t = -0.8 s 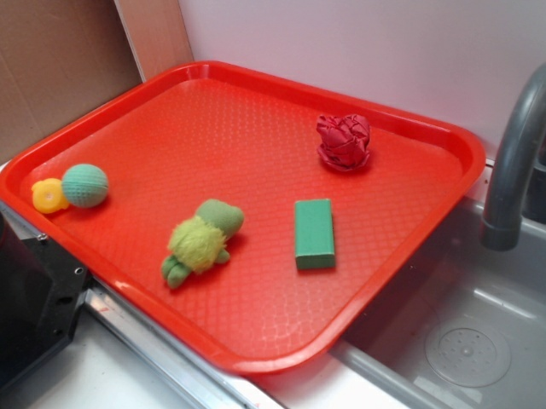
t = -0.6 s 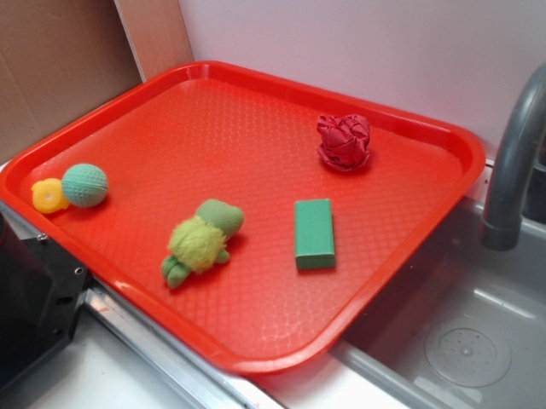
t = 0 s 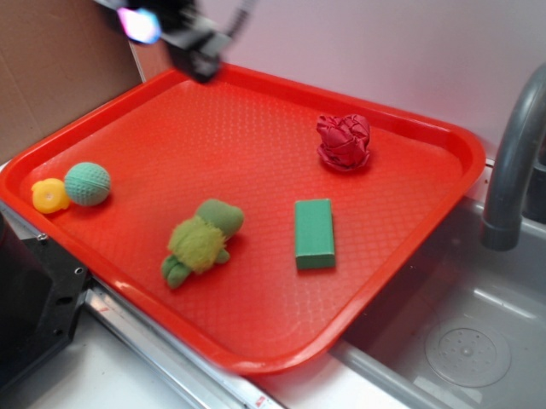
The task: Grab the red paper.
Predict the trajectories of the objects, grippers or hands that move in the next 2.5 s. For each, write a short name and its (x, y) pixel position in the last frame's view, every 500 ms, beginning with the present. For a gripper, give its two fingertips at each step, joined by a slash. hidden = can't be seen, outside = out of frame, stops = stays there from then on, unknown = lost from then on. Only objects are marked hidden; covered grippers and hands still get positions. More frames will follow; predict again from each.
crumpled red paper: (344, 142) (359, 132) (373, 124) (378, 124) stops
robot's right gripper: (144, 40)/(194, 68) (297, 121)/(337, 152) (340, 140)/(378, 167) (327, 104)/(367, 134) (339, 85)/(383, 115) (364, 123)/(406, 151)

